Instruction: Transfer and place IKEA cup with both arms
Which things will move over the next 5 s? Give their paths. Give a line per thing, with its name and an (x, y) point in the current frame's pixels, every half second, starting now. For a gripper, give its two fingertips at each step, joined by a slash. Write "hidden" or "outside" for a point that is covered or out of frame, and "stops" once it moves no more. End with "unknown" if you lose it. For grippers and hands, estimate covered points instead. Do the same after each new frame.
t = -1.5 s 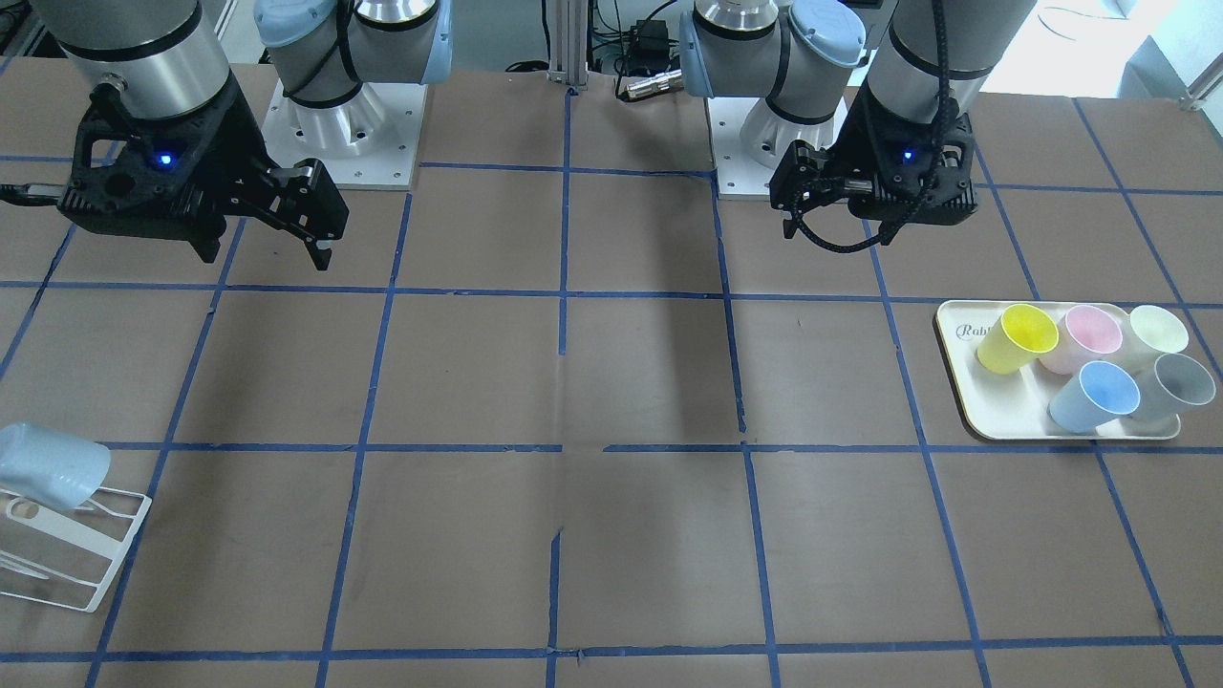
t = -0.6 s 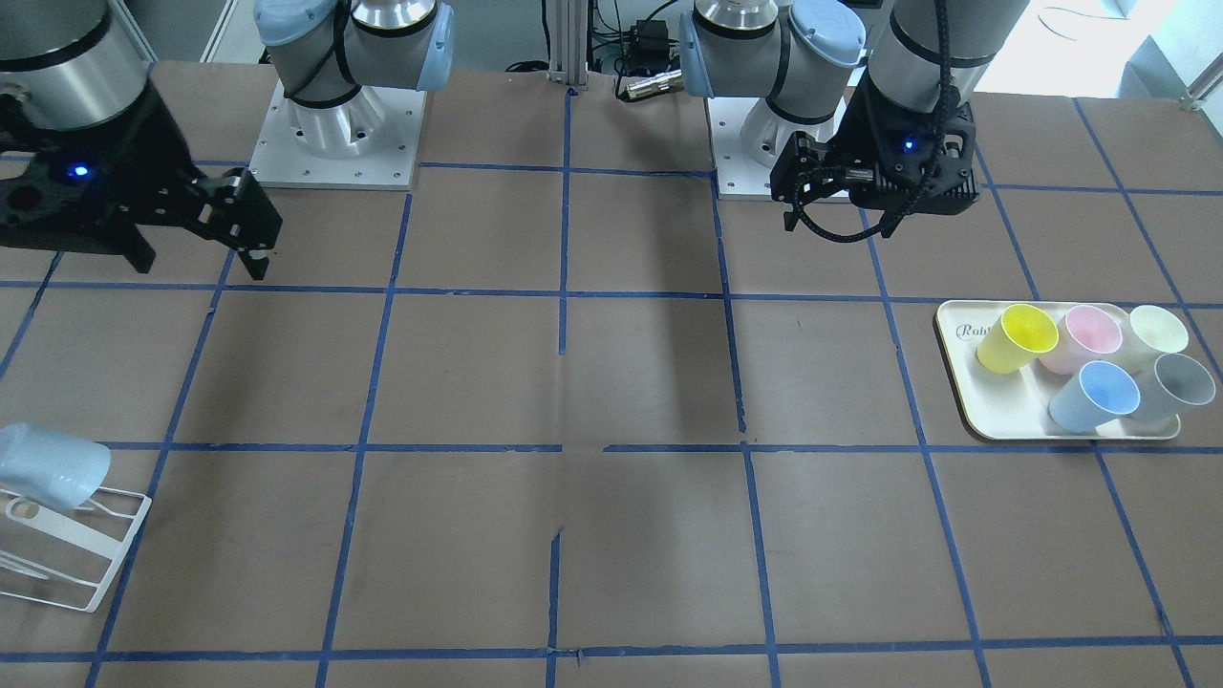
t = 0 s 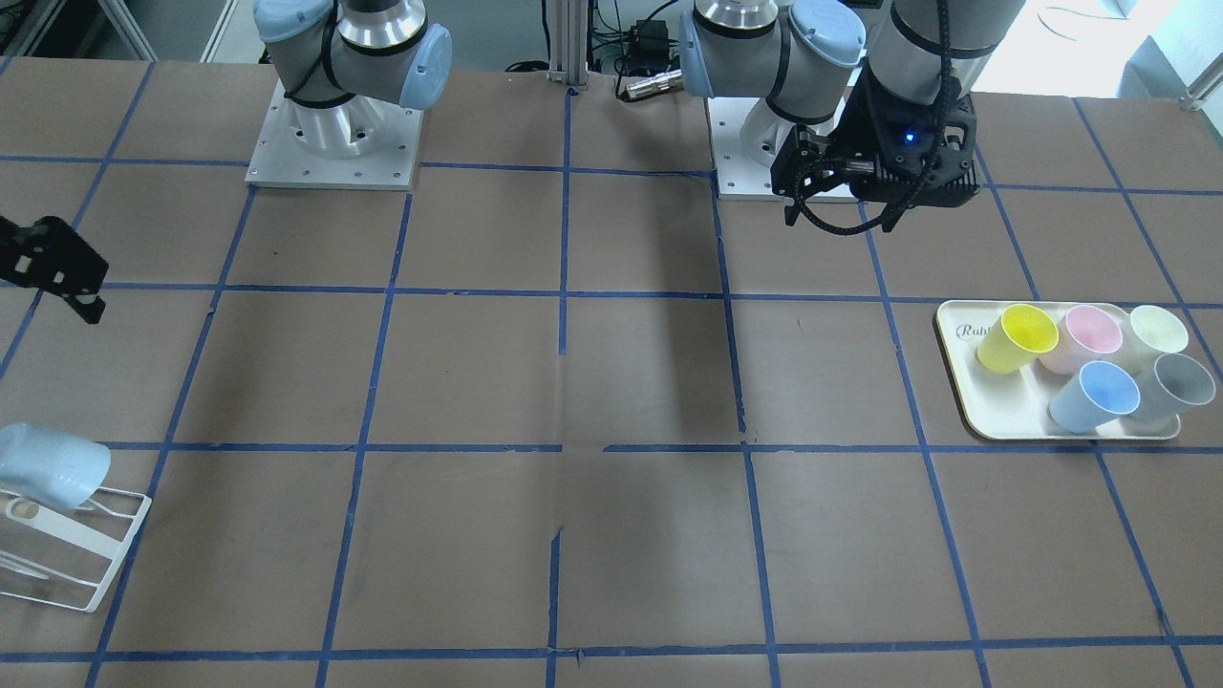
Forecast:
light blue cup: (50, 464) (50, 464) (50, 464) (50, 464) (50, 464) (50, 465) (50, 467) (49, 468) (46, 468) (32, 444) (18, 417)
robot's left gripper: (880, 227)/(793, 221) (884, 226)/(797, 220) (889, 227)/(801, 221) (900, 228)/(811, 224) (891, 229)/(805, 225) (893, 231)/(808, 228) (902, 231)/(817, 229) (904, 232)/(820, 230) stops
robot's right gripper: (106, 314)/(1, 313) (52, 347)/outside (72, 368)/outside (85, 398)/outside (89, 423)/outside (94, 435)/(4, 480) (97, 439)/(12, 483) (93, 439)/(10, 482) (80, 437)/(0, 477) (74, 441)/(9, 474) (52, 420)/outside

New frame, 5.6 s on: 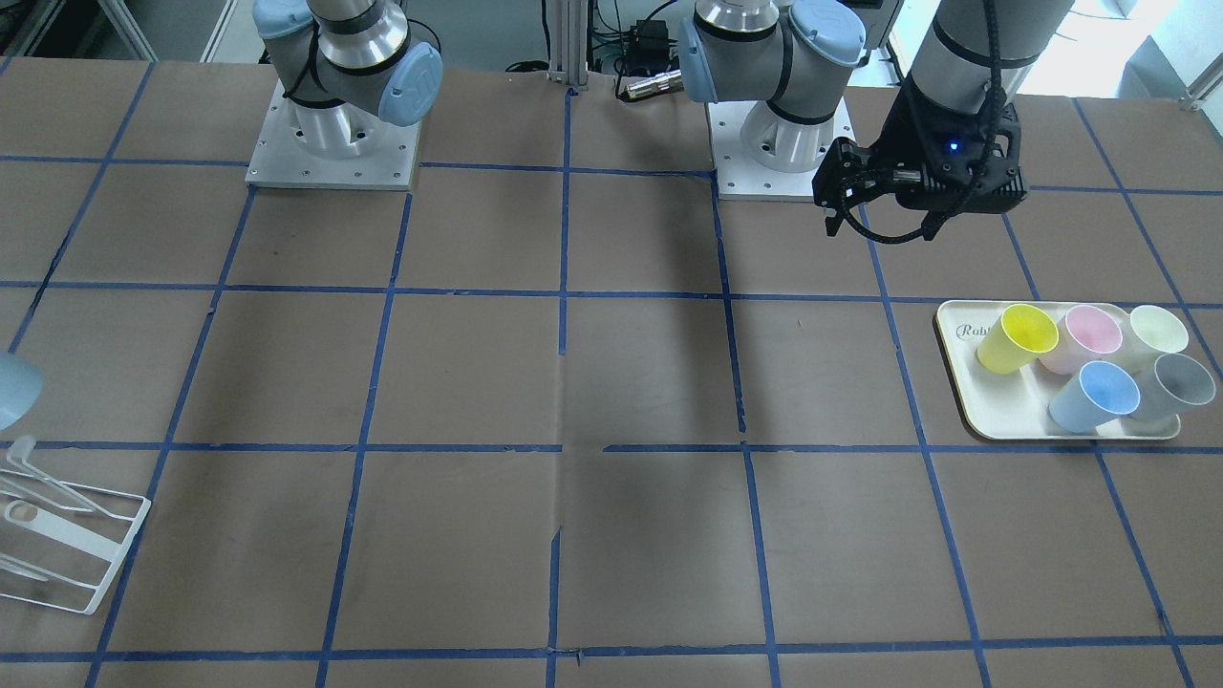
light blue cup: (0, 386) (114, 339) (227, 293) (341, 246) (428, 188) (495, 136) (515, 114) (528, 103) stops
robot's left gripper: (920, 235)/(833, 231) (861, 249)/(778, 232) (797, 245)/(721, 211) (718, 230)/(659, 181) (657, 187)/(626, 125) (620, 127)/(619, 50) (606, 129)/(616, 52) (598, 125)/(614, 40) (554, 115)/(558, 27) (538, 101)/(538, 38) (530, 85)/(530, 55)
robot's right gripper: (6, 349)/outside (81, 310)/(19, 360) (184, 268)/(144, 336) (345, 198)/(319, 278) (443, 122)/(424, 210) (491, 80)/(475, 172) (501, 57)/(486, 151) (520, 50)/(506, 144) (523, 43)/(511, 139) stops

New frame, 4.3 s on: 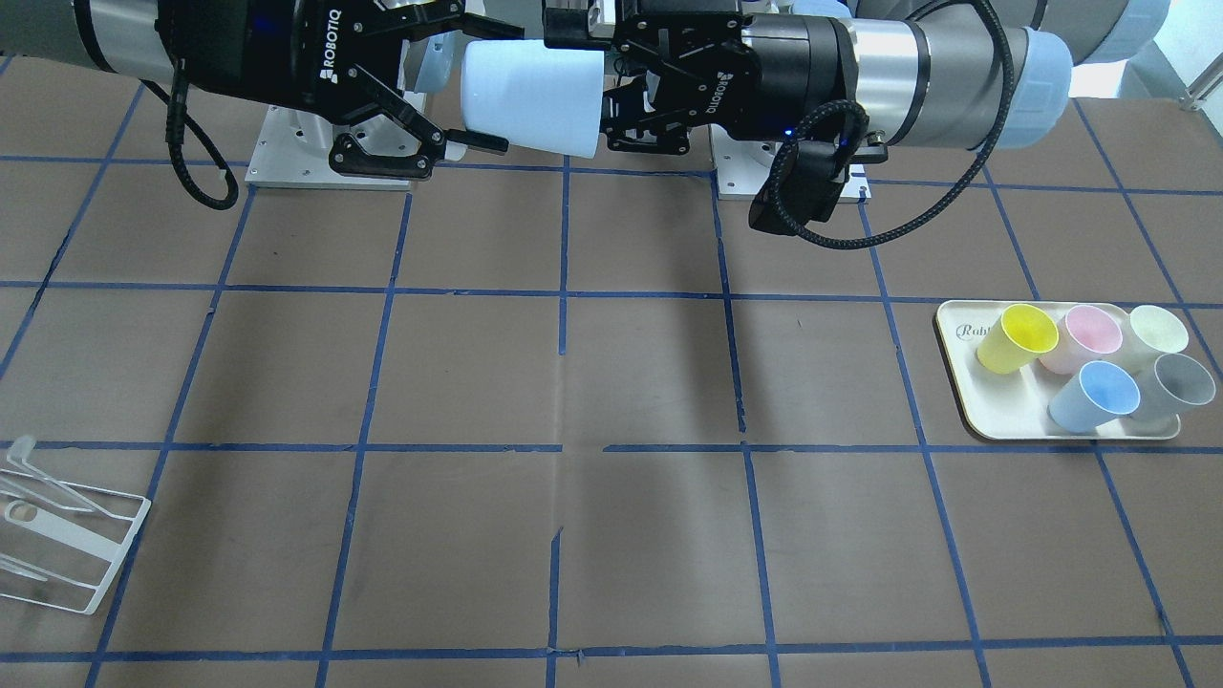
light blue cup: (533, 97) (534, 102) (535, 106) (546, 108) (589, 147) (683, 252) (774, 343) (864, 349) (969, 355) (1036, 364) (1033, 378)
robot's left gripper: (545, 108)/(546, 30) (530, 86)/(530, 56) (530, 84)/(529, 53) (533, 71)/(533, 62) (593, 129)/(593, 127) (676, 264)/(676, 263) (752, 331)/(751, 331) (854, 325)/(852, 325) (984, 316)/(982, 315) (1019, 358)/(1017, 358) (1019, 380)/(1017, 379)
robot's right gripper: (523, 42)/(510, 138) (523, 38)/(509, 135) (514, 14)/(495, 148) (511, 15)/(491, 150) (479, 57)/(447, 175) (416, 126)/(366, 214) (348, 174)/(269, 229) (322, 230)/(225, 251) (332, 276)/(231, 280) (354, 282)/(254, 280) (356, 283)/(256, 280)

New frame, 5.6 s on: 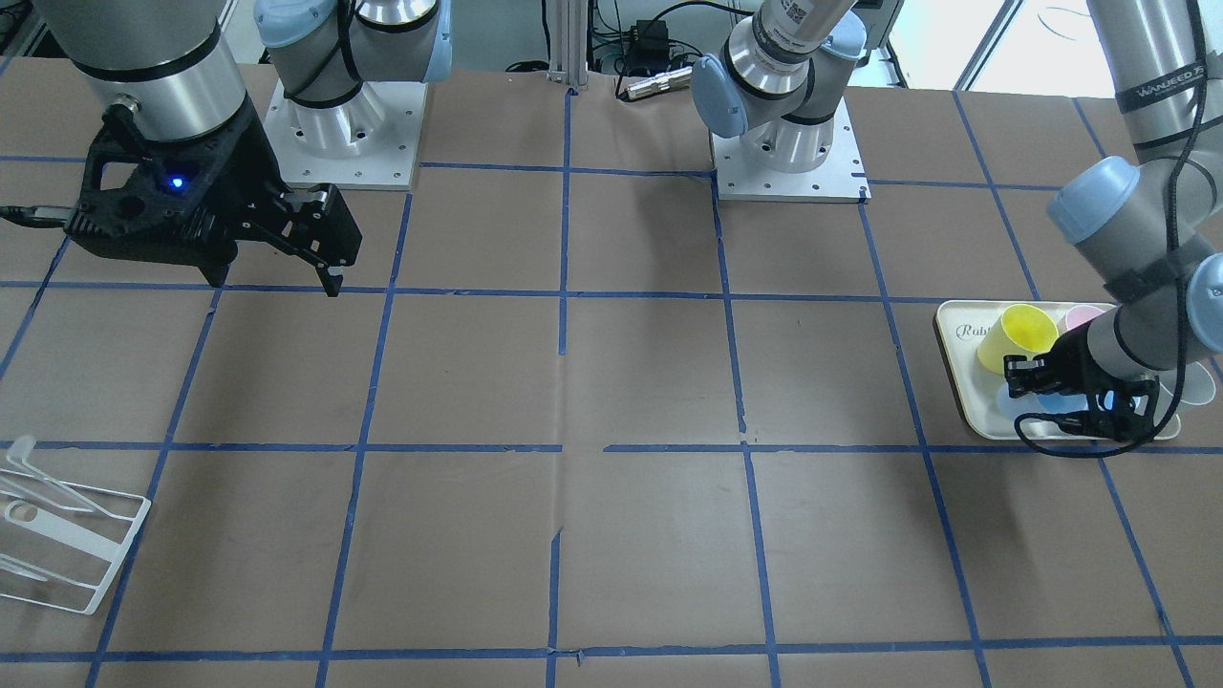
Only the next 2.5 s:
robot's left gripper: (1019, 390)/(1015, 389) (1035, 377)/(1000, 373) (1073, 355)/(1002, 345) (1009, 297)/(921, 290) (886, 235)/(796, 224) (864, 218)/(775, 206)

